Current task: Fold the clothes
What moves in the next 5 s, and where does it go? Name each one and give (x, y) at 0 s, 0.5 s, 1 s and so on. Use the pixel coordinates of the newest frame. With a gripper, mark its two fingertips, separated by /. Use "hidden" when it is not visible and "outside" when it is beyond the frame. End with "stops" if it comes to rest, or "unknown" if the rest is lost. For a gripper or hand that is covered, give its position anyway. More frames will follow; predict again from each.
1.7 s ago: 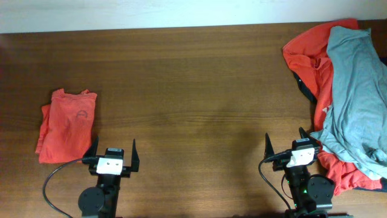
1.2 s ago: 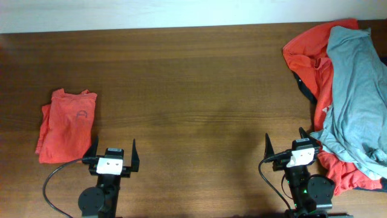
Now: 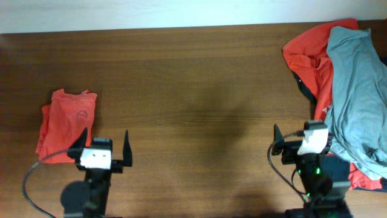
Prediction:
light blue t-shirt: (358, 106) (358, 106) (358, 106) (358, 106) (358, 106) (358, 105) (348, 102) (322, 98) (303, 97) (289, 97) (275, 98)
robot's left gripper: (87, 128)/(125, 131) (93, 103)/(129, 110) (95, 102)/(130, 109) (96, 102)/(131, 109) (96, 102)/(131, 109) (96, 102)/(131, 109) (95, 101)/(131, 108) (94, 98)/(130, 105) (94, 98)/(130, 105) (105, 89)/(139, 98) (173, 103)/(197, 104)
robot's right gripper: (276, 125)/(309, 122) (282, 110)/(316, 110) (328, 132)/(353, 147) (318, 131)/(339, 145) (318, 132)/(336, 143) (323, 140)/(327, 142) (333, 112)/(333, 112) (237, 86)/(238, 86) (179, 52)/(179, 52) (228, 53)/(260, 48) (289, 79)/(326, 80)

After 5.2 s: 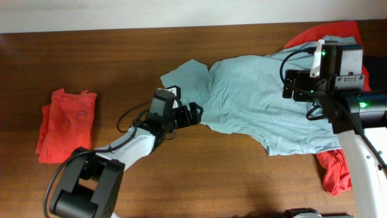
light blue t-shirt: (269, 98) (269, 98) (269, 98) (269, 98) (269, 98) (269, 98) (269, 98) (243, 90) (211, 79) stops
robot's left gripper: (179, 114)/(201, 109) (191, 119)/(207, 112) (199, 109)/(199, 109) (183, 101)/(183, 101) (183, 114)/(191, 111) (194, 125)/(206, 122) (201, 116)/(201, 116) (111, 56)/(119, 51) (161, 113)/(183, 103) (184, 130)/(204, 119) (187, 125)/(187, 125)
robot's right gripper: (289, 79)/(326, 81) (287, 79)/(324, 81) (286, 80)/(323, 81) (292, 89)/(331, 91) stops

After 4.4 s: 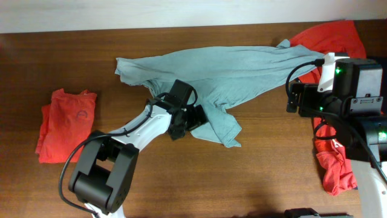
light blue t-shirt: (211, 79) (211, 79) (197, 84) (191, 87) (187, 90) (187, 90) (187, 90) (200, 89) (215, 87) (200, 92) (193, 84)
robot's left gripper: (184, 132)/(206, 120) (191, 121)/(191, 121) (130, 115)/(130, 115) (119, 115)/(119, 115) (119, 115)/(119, 115) (119, 115)/(119, 115) (119, 114)/(119, 114) (107, 88)/(107, 88) (54, 73)/(54, 73) (82, 57)/(82, 57) outside
robot's right gripper: (290, 90)/(329, 91) (290, 90)/(329, 91) (280, 90)/(315, 91) (269, 97)/(296, 99) (265, 101)/(288, 101) (268, 103)/(284, 103) (277, 105)/(277, 105) (313, 55)/(314, 55) (370, 50)/(371, 50) (323, 36)/(324, 36) outside

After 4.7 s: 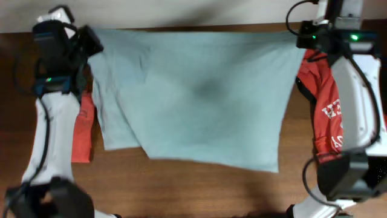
light blue t-shirt: (193, 94) (193, 78) (194, 70) (199, 91) (199, 95) (198, 99) (195, 96) (192, 89) stops
robot's left gripper: (91, 24)/(91, 24) outside (117, 97)/(117, 97) (128, 139)/(128, 139) (126, 144)/(126, 144) (127, 163)/(127, 163) (128, 138)/(128, 138) (118, 111)/(118, 111) (119, 102)/(120, 102) (121, 101)/(122, 100) (120, 100)/(125, 98)
robot's right gripper: (307, 32)/(308, 32) (343, 10)/(344, 10) (312, 92)/(313, 92) (308, 120)/(308, 120) (306, 133)/(306, 133) (305, 139)/(306, 139) (299, 123)/(299, 123) (298, 98)/(301, 99) (296, 89)/(299, 89) (293, 84)/(297, 85) (289, 82)/(300, 84)

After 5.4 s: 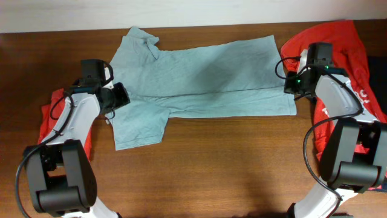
robot's left gripper: (118, 102)/(127, 98) (110, 128)/(123, 122) (113, 139)/(125, 133) (129, 135)/(129, 135) (129, 71)/(129, 71) (130, 79)/(138, 77) (128, 83)/(135, 81) (104, 38)/(133, 34) (120, 35)/(143, 34) (129, 42)/(150, 42) (131, 44)/(151, 44)
robot's right gripper: (286, 86)/(298, 88) (285, 91)/(297, 94) (285, 91)/(297, 94) (285, 91)/(297, 94) (285, 92)/(297, 94) (285, 92)/(297, 94) (282, 94)/(295, 97) (284, 51)/(314, 52) (272, 32)/(299, 29) (260, 40)/(283, 37) (257, 47)/(278, 43)

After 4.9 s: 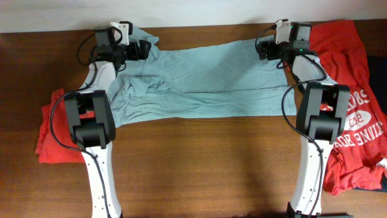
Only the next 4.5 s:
light blue t-shirt: (197, 81) (197, 81) (197, 81) (197, 81) (197, 81) (197, 81) (197, 81) (199, 83) (201, 88) (203, 97)
robot's left gripper: (131, 43)/(151, 44) (131, 40)/(151, 42) (124, 40)/(145, 40) (119, 41)/(139, 40) (122, 45)/(136, 45) (133, 48)/(133, 48) (133, 47)/(133, 47) (128, 44)/(128, 44) (124, 52)/(124, 52) (130, 78)/(130, 78)
robot's right gripper: (257, 46)/(279, 42) (259, 45)/(270, 43) (259, 45)/(260, 45) (259, 45)/(259, 45) (259, 45)/(259, 45) (259, 46)/(259, 46) (262, 47)/(263, 47) (284, 43)/(284, 43) (285, 60)/(285, 60) (294, 77)/(294, 77)

